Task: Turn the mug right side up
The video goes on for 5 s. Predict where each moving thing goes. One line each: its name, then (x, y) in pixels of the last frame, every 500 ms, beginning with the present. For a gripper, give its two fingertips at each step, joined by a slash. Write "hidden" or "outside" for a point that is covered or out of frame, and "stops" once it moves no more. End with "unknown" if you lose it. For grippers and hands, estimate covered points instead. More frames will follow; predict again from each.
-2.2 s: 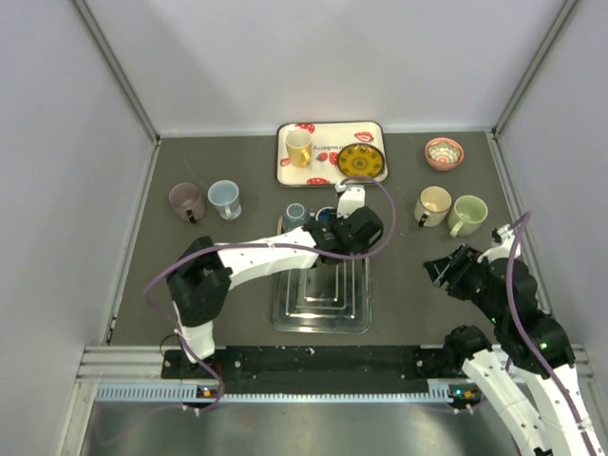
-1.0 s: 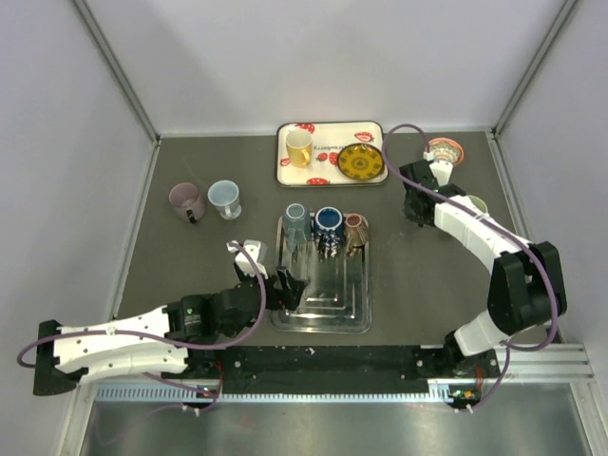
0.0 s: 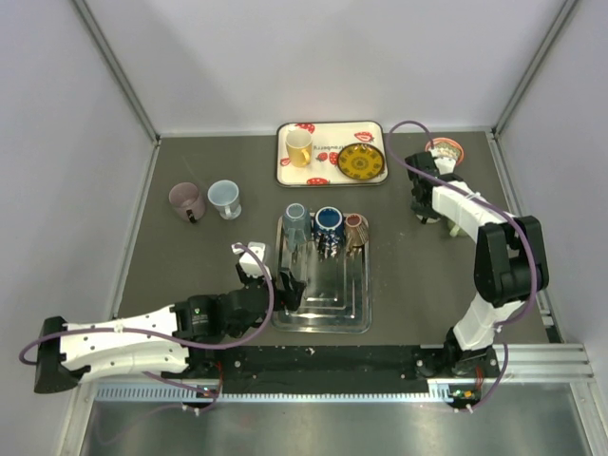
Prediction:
cream mug with black handle: (432, 206) (428, 206) (398, 200) (371, 200) (361, 206) (360, 208) (362, 209) (364, 212) (366, 213) (349, 213) (320, 245)
robot's left gripper: (276, 278)/(303, 282) (276, 277)/(303, 281) (278, 268)/(306, 270) (319, 252)/(337, 261) (349, 237)/(359, 246) (363, 231)/(367, 238) (369, 236)/(369, 238) (371, 239)/(371, 240) (372, 240)/(372, 241) (354, 240)/(355, 240) (314, 269)/(316, 270)
robot's right gripper: (426, 214)/(430, 215) (425, 216)/(427, 216) (410, 224)/(411, 225) (379, 217)/(379, 217) (373, 229)/(373, 228) (372, 234)/(372, 233) (373, 235)/(373, 235) (375, 238)/(375, 238) (377, 240)/(377, 239) (373, 252)/(377, 247) (384, 248)/(393, 244)

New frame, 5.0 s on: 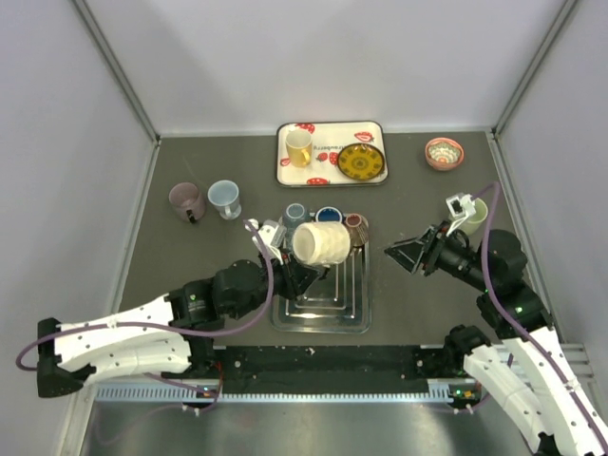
cream mug with black handle: (321, 244) (293, 273) (294, 269) stops
robot's left gripper: (315, 269)/(317, 269) (282, 295)/(285, 296) (282, 289)/(285, 290) (287, 286)/(290, 287) (286, 283)/(289, 284) (272, 281)/(285, 283) (274, 268)/(290, 270) (279, 265)/(295, 269) stops
robot's right gripper: (384, 248)/(393, 244) (390, 250)/(402, 248) (392, 253)/(403, 251) (392, 252)/(404, 251) (392, 254)/(404, 253) (394, 252)/(407, 252) (428, 253)/(447, 262) (450, 228)/(469, 238) (453, 225)/(470, 232) (456, 224)/(468, 230) (460, 227)/(463, 228)

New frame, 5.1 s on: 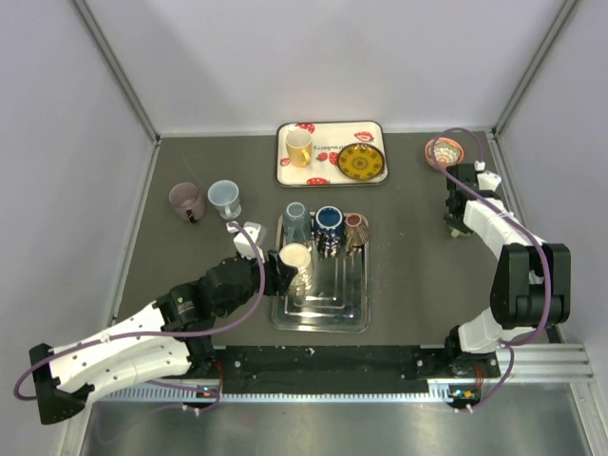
light green mug: (467, 216) (462, 224) (450, 232) (416, 221) (380, 209) (367, 213) (362, 216) (366, 216) (371, 216) (376, 216) (368, 224)
robot's left gripper: (280, 265)/(295, 269) (280, 265)/(295, 269) (284, 263)/(300, 267) (312, 260)/(328, 266) (349, 260)/(360, 269) (367, 242)/(374, 252) (378, 240)/(382, 245) (376, 238)/(380, 241) (378, 239)/(379, 241) (379, 238)/(379, 238) (363, 240)/(364, 241)
robot's right gripper: (460, 227)/(463, 228) (460, 232)/(463, 233) (454, 235)/(456, 237) (420, 237)/(422, 238) (391, 221)/(392, 222) (383, 232)/(383, 232) (380, 235)/(381, 235) (381, 238)/(381, 238) (380, 242)/(381, 242) (381, 243)/(381, 242) (381, 254)/(387, 247)

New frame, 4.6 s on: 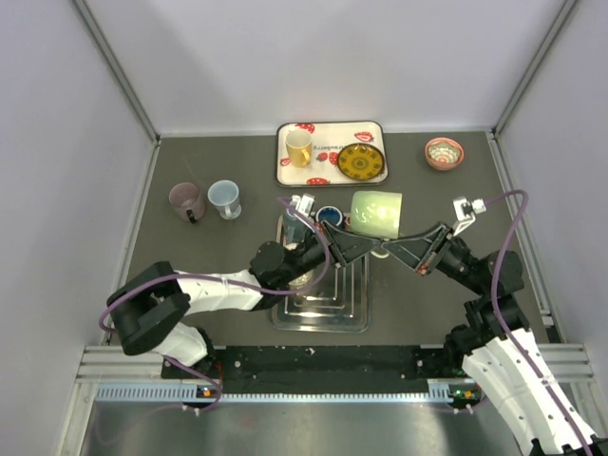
light green mug: (376, 216) (366, 225) (345, 269) (324, 282) (323, 291) (344, 277) (342, 265) (336, 260) (333, 259) stops
robot's left gripper: (379, 238)/(379, 238) (358, 240)/(359, 242) (327, 281)/(329, 283) (307, 297)/(310, 298) (300, 305)/(303, 306) (332, 284)/(335, 286) (323, 269)/(326, 270) (324, 268)/(327, 269) (312, 272)/(321, 275) (314, 265)/(335, 275) (226, 219)/(259, 212)
robot's right gripper: (381, 243)/(381, 243) (383, 254)/(391, 246) (416, 250)/(437, 255) (418, 256)/(440, 263) (413, 259)/(435, 265) (412, 259)/(433, 265) (411, 258)/(432, 265) (410, 258)/(431, 265) (409, 259)/(431, 265) (408, 259)/(429, 266) (403, 259)/(423, 263)

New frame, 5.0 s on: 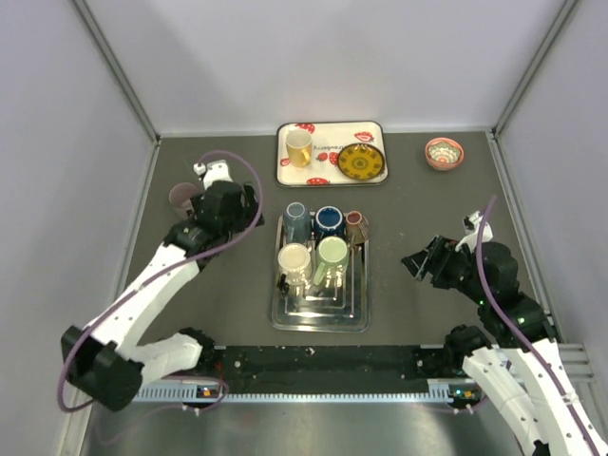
pale blue footed mug: hidden hidden (224, 199) (224, 199) (224, 198) (225, 197) (244, 193) (321, 197) (357, 202) (366, 201) (366, 197)
robot's left gripper: (223, 219)/(255, 211) (219, 224)/(246, 215) (221, 215)/(239, 207) (223, 210)/(236, 206) (227, 210)/(232, 209) (227, 212)/(230, 211) (234, 206)/(236, 205) (310, 218)/(312, 219) (344, 225)/(345, 225) (354, 225)/(355, 225) (354, 222)/(355, 222)
robot's right gripper: (402, 259)/(423, 263) (398, 264)/(418, 267) (397, 264)/(416, 267) (397, 264)/(416, 267) (396, 265)/(416, 268) (396, 265)/(415, 268) (390, 260)/(407, 263) (380, 247)/(383, 246) (362, 249)/(363, 247) (360, 228)/(362, 227) (360, 219)/(361, 219)

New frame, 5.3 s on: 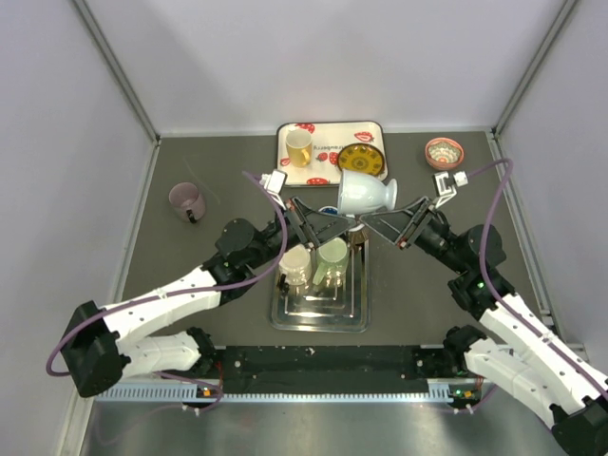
pale blue footed mug: (365, 195) (361, 191) (356, 194) (364, 208) (372, 227) (375, 247) (376, 267) (358, 280) (330, 298) (306, 300) (297, 300)
robot's left gripper: (356, 222)/(356, 222) (356, 218)/(356, 218) (354, 229)/(355, 230) (337, 244)/(340, 245) (281, 245)/(286, 245) (272, 255)/(280, 254) (265, 256)/(274, 255) (262, 257)/(271, 256) (260, 257)/(269, 256) (251, 260)/(260, 259) (247, 263)/(256, 262)
robot's right gripper: (361, 214)/(361, 214) (358, 209)/(358, 209) (356, 214)/(356, 214) (359, 225)/(360, 225) (390, 258)/(392, 257) (395, 279)/(397, 278) (384, 278)/(387, 278) (372, 283)/(375, 282) (346, 311)/(348, 309) (315, 311)/(317, 309) (304, 311)/(307, 309)

